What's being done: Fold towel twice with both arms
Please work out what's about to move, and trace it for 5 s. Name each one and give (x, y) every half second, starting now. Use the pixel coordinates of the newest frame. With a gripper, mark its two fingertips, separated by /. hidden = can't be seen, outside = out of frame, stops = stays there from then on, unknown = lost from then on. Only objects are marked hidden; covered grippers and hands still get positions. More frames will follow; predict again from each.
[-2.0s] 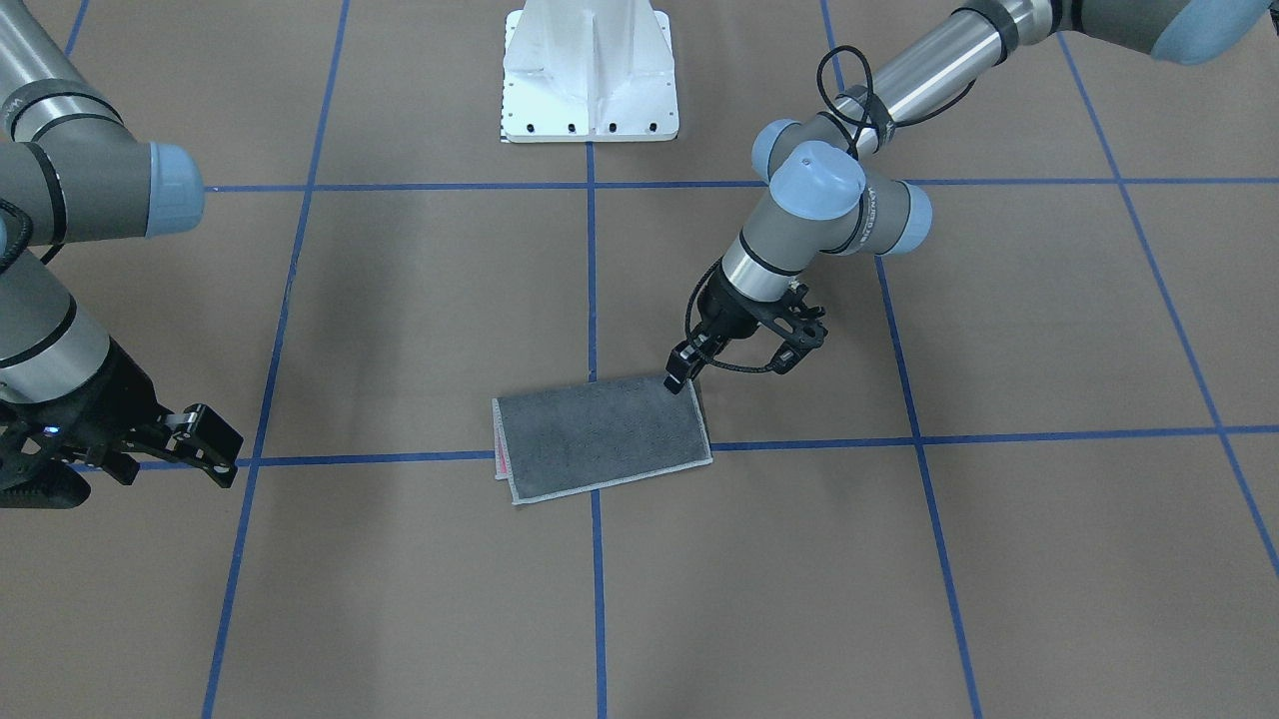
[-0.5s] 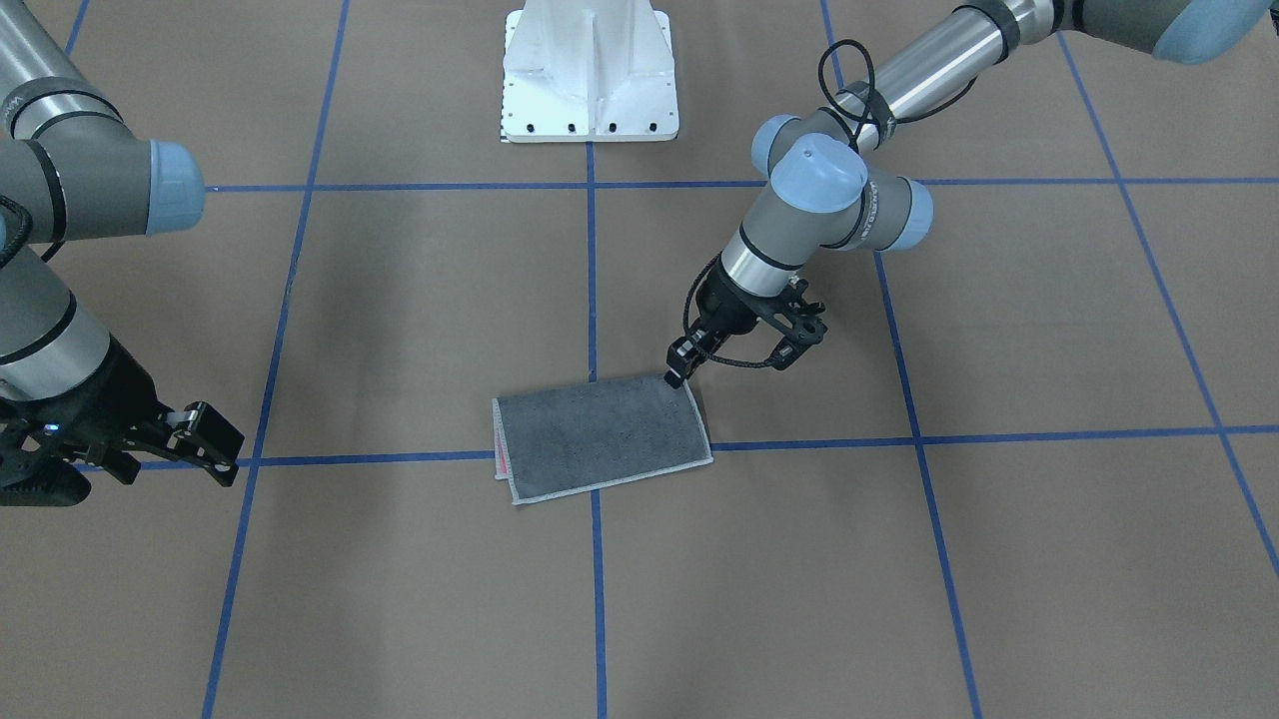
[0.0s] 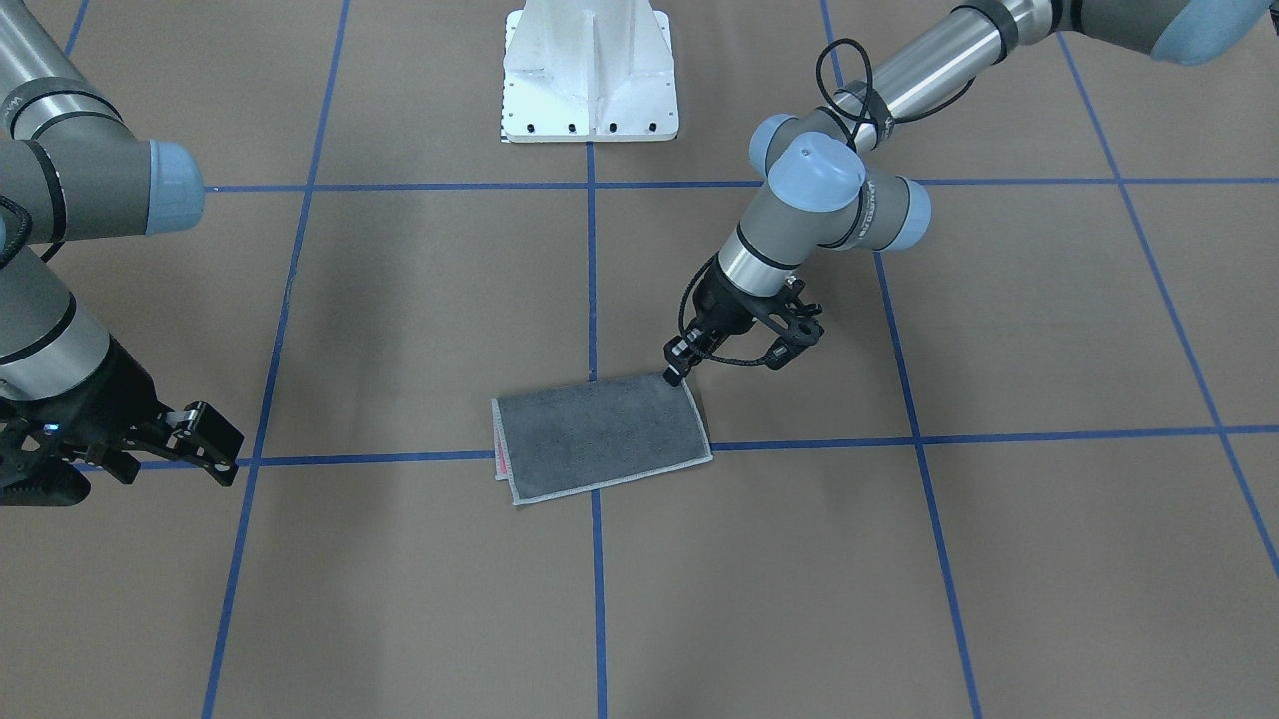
grey and pink towel: (602, 437) (585, 439) (596, 431) (623, 418) (649, 405) (643, 402) (620, 406) (601, 412) (591, 417) (582, 424) (579, 433)
robot's left gripper: (670, 384)/(668, 385) (638, 381)/(637, 382) (610, 383)/(609, 383) (648, 381)/(647, 381) (716, 348)/(715, 349) (694, 342)/(694, 342) (640, 347)/(639, 347) (582, 371)/(582, 371) (549, 381)/(548, 381) (551, 390)/(550, 390) (550, 400)/(549, 400)

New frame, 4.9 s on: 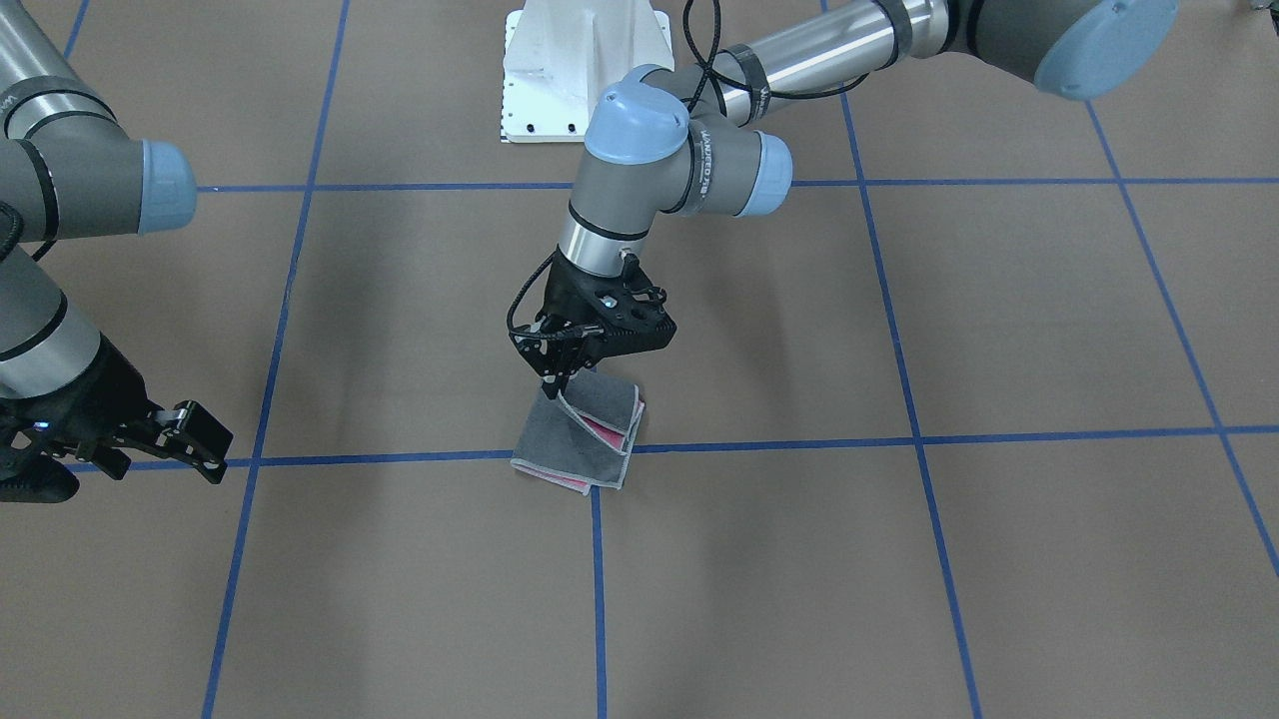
robot's left gripper: (550, 397)/(549, 398) (554, 414)/(553, 415) (568, 436)/(567, 437) (543, 451)/(542, 452) (546, 456)/(545, 457) (564, 457)/(534, 469) (572, 446)/(510, 470) (578, 440)/(503, 461) (663, 427)/(584, 438) (874, 409)/(793, 405) (1189, 394)/(1093, 377)
robot's right gripper: (223, 472)/(135, 469) (224, 472)/(135, 469) (224, 471)/(136, 469) (224, 472)/(135, 468) (223, 472)/(134, 469) (224, 472)/(134, 469) (223, 472)/(134, 469) (210, 470)/(120, 468) (100, 465)/(4, 469) outside outside

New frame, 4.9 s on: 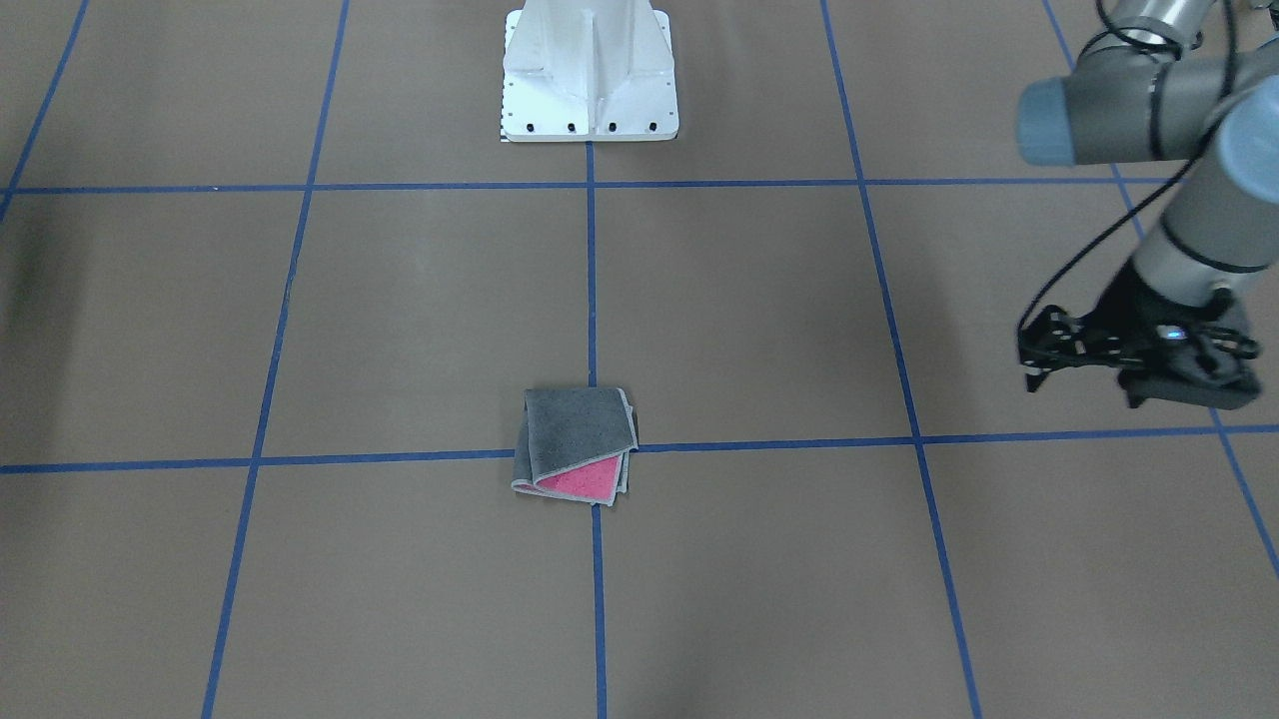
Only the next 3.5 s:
robot's left gripper: (1124, 400)/(1032, 385) outside outside outside outside stops

